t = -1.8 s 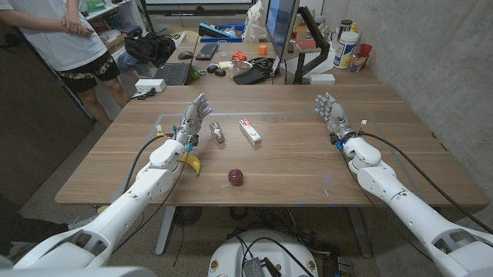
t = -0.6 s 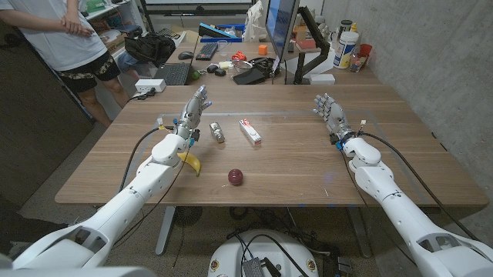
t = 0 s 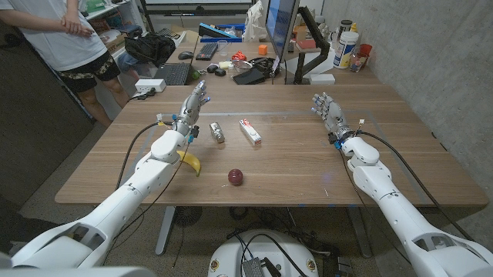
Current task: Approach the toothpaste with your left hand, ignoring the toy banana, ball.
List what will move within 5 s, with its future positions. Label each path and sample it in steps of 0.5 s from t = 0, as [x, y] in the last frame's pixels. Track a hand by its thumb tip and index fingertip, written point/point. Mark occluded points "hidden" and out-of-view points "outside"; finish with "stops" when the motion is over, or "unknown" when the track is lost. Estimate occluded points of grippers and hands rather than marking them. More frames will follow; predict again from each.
left robot hand: [210, 99]/[204, 80] [210, 94]/[206, 75] [212, 90]/[209, 71] [215, 86]/[214, 66] [218, 83]/[218, 64] [220, 80]/[221, 62] [222, 77]/[224, 60] [225, 75]/[228, 57] [230, 73]/[234, 55] [235, 71]/[240, 56] [242, 70]/[246, 57]
right robot hand: [312, 109]/[313, 99] [310, 108]/[312, 97] [310, 106]/[311, 95] [310, 105]/[311, 95] [310, 104]/[310, 94] [309, 103]/[310, 93] [309, 102]/[309, 92] stops

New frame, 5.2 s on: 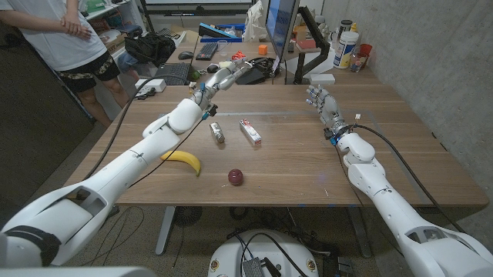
left robot hand: [244, 70]/[248, 58] [248, 72]/[252, 61] [250, 75]/[253, 63] [252, 78]/[254, 65] [253, 80]/[256, 68] [255, 85]/[258, 74] [256, 88]/[258, 77] [254, 91]/[257, 79] [253, 93]/[256, 82] [253, 95]/[256, 85] [254, 97]/[257, 87]

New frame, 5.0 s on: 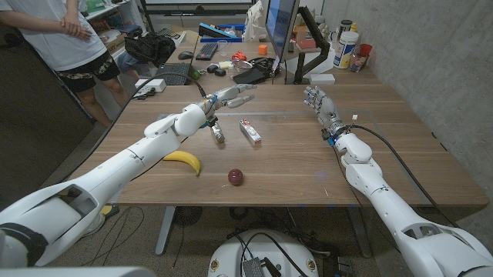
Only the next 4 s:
left robot hand: [254, 97]/[257, 87] [254, 100]/[257, 90] [254, 102]/[257, 93] [254, 104]/[257, 95] [254, 107]/[257, 97] [253, 108]/[256, 100] [253, 110]/[256, 102] [252, 112]/[255, 104] [250, 114]/[253, 107]

